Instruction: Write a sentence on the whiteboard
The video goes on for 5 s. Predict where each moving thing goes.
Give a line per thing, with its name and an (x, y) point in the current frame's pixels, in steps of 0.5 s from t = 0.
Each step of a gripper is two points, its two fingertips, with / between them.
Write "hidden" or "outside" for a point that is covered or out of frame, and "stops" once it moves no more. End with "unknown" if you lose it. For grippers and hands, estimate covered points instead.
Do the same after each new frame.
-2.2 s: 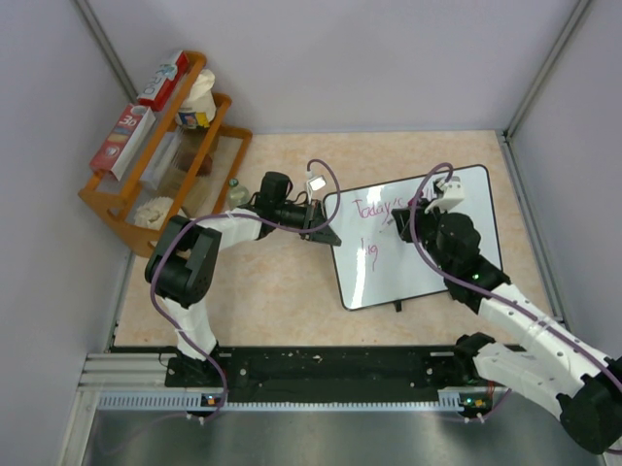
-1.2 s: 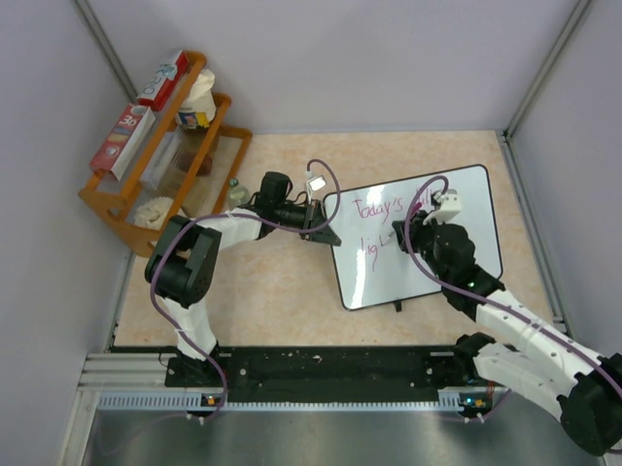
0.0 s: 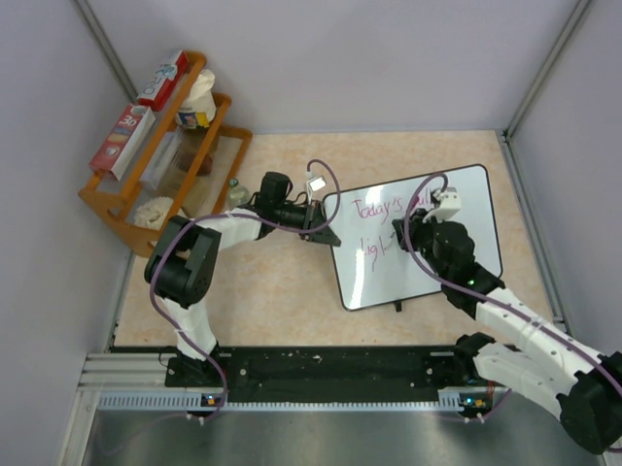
white marker with magenta cap: (403, 227) (407, 220) (401, 220) (392, 220) (383, 220) (384, 229) (385, 229) (383, 230) (398, 231) (413, 231) (412, 233)
robot's left gripper: (340, 244)/(340, 244) (310, 243)/(325, 252) (352, 223)/(365, 245) (384, 249)/(384, 250) (367, 246)/(368, 247) (365, 263)/(365, 263) (366, 263)/(366, 264) (342, 245)/(346, 261) (322, 246)/(332, 250) (344, 245)/(345, 246) (340, 242)/(340, 242)
robot's right gripper: (396, 220)/(399, 220) (402, 216)/(404, 216) (387, 221)/(388, 221) (386, 219)/(388, 219) (385, 222)/(402, 208) (380, 238)/(379, 225) (367, 240)/(367, 239) (372, 234)/(373, 234) (392, 235)/(393, 234) (400, 235)/(401, 234) (403, 236)/(404, 236)

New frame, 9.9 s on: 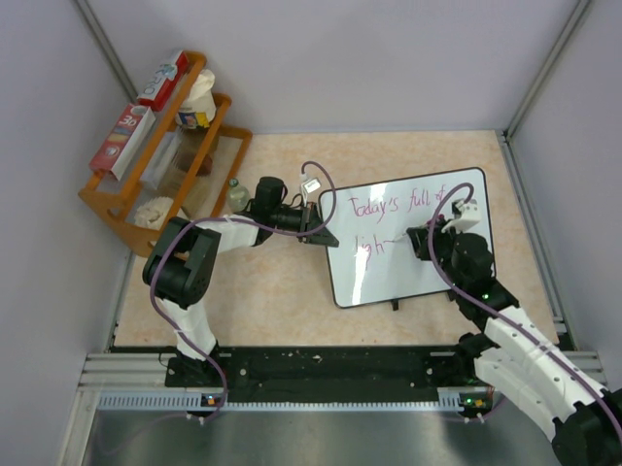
white marker with magenta cap: (419, 228) (419, 224) (416, 220) (415, 227) (417, 234) (419, 237) (422, 237) (426, 241) (418, 264) (412, 296) (407, 319)
robot's left gripper: (337, 243)/(337, 243) (337, 243)/(337, 243) (337, 243)/(337, 243) (337, 243)/(337, 244) (337, 243)/(337, 244) (337, 244)/(337, 244) (337, 244)/(337, 244) (325, 247)/(334, 250) (299, 227)/(319, 240) (280, 222)/(304, 238) (273, 218)/(299, 226)
robot's right gripper: (411, 229)/(412, 229) (412, 220)/(413, 220) (408, 219)/(410, 219) (407, 226)/(408, 226) (408, 235)/(409, 235) (410, 238)/(412, 238) (414, 236)/(415, 236) (415, 241)/(416, 241) (405, 266)/(406, 266) (400, 302)/(401, 302) (398, 316)/(400, 318)

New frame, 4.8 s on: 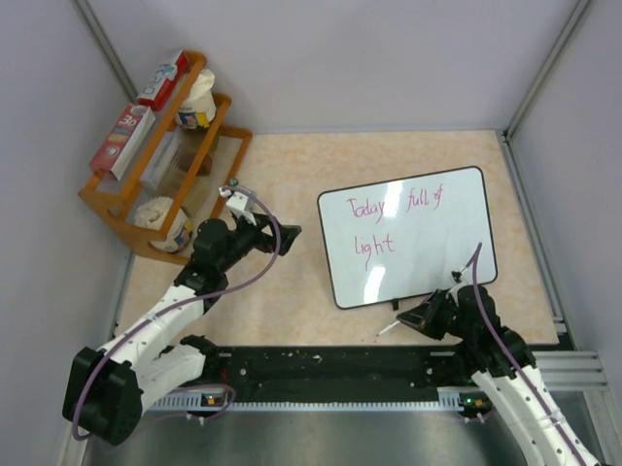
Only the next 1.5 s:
white marker with magenta cap: (407, 317) (408, 322) (409, 327) (409, 331)
robot's right gripper: (399, 318)/(400, 318) (395, 308)/(407, 322) (402, 286)/(425, 301) (410, 243)/(441, 248)

